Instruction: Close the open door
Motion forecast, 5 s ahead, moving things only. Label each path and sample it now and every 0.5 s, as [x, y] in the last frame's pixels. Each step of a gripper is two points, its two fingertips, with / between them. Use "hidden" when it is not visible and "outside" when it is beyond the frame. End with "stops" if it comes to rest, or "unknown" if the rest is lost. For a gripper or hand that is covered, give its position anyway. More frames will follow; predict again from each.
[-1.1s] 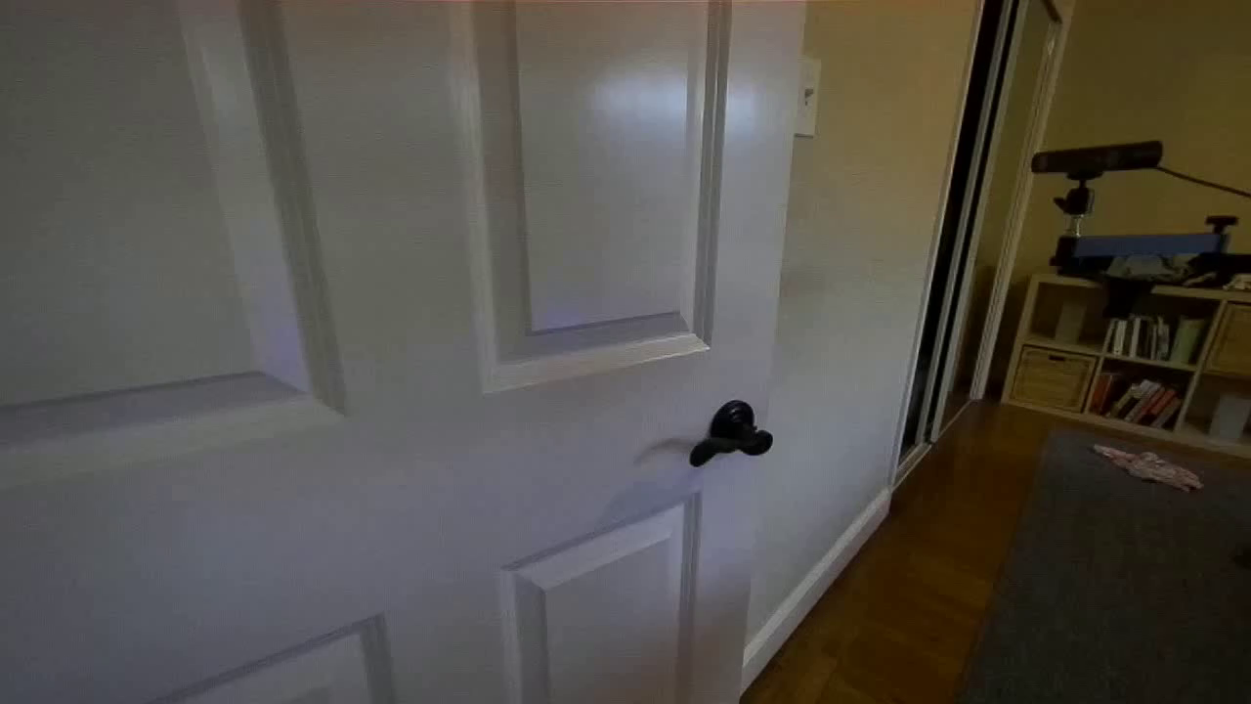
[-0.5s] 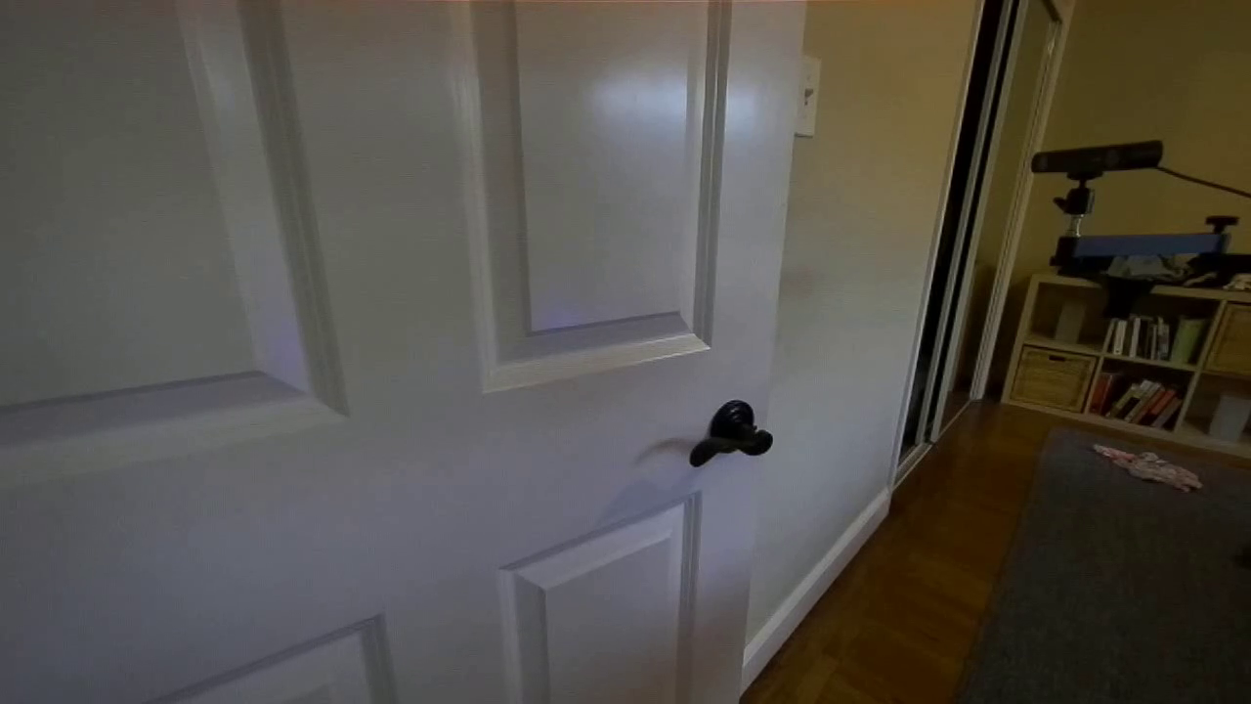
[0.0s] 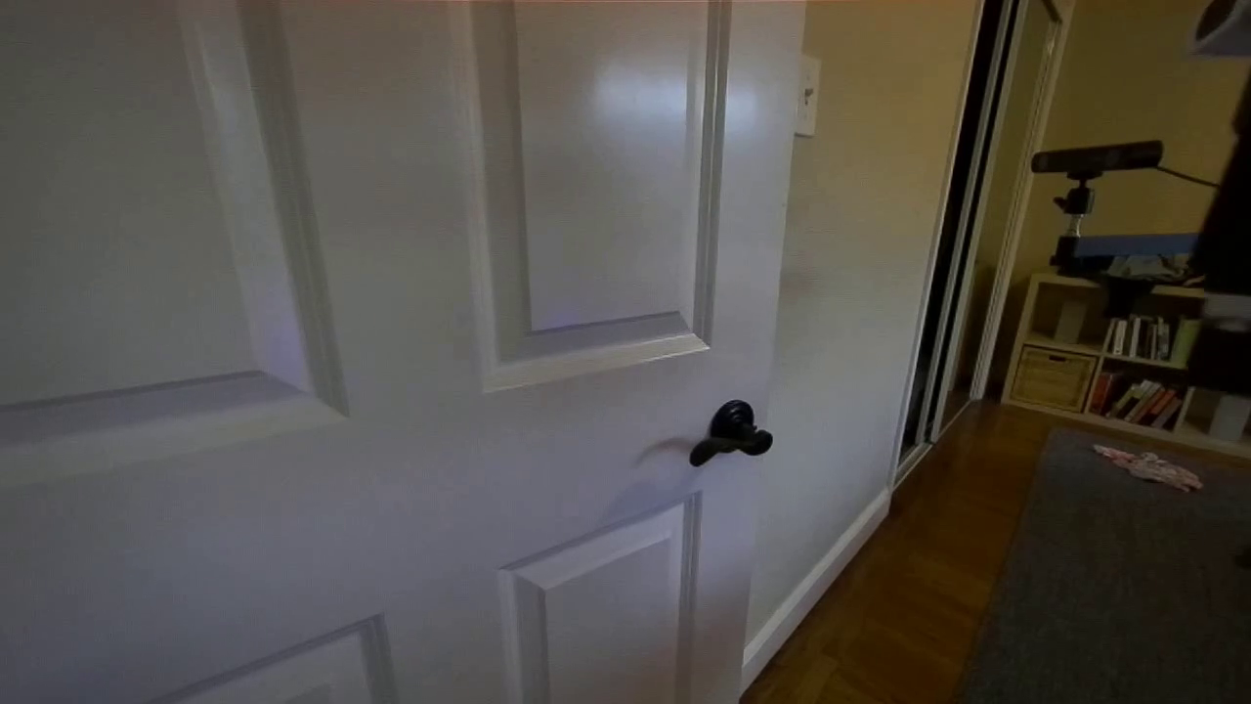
white panel door: [387, 348] [387, 348] [387, 348] [387, 348] [387, 348] [387, 348] [387, 348] [378, 348] [366, 348] [355, 348] [345, 348]
black robot gripper: outside [936, 374]/[1052, 399] [927, 383]/[1045, 407] [839, 414]/[953, 449] [778, 425]/[854, 455] [746, 410]/[792, 429] [719, 390]/[736, 399] [695, 374]/[705, 380] [673, 360]/[682, 366] [645, 351]/[653, 357] [620, 343]/[626, 349]

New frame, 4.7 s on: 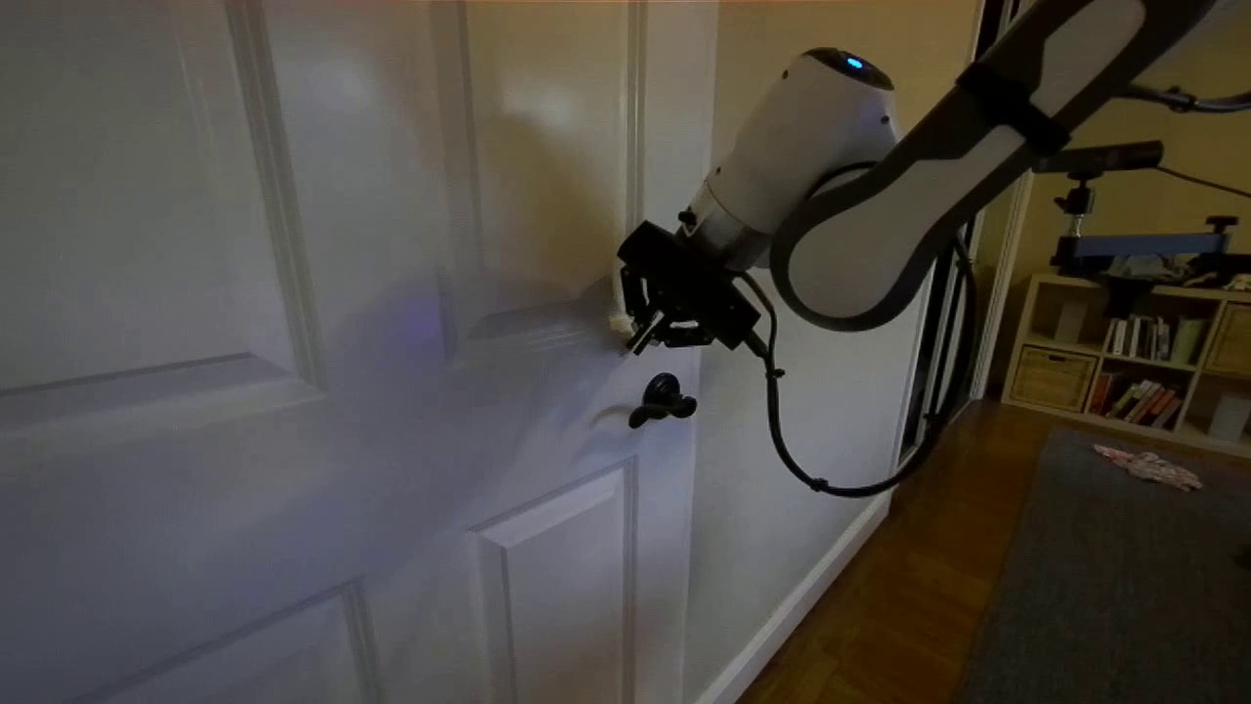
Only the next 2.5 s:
black robot gripper: [629, 348]/[637, 354] [611, 339]/[617, 345] [601, 337]/[607, 342] [596, 340]/[603, 346] [611, 368]/[631, 375] [690, 386]/[749, 403]

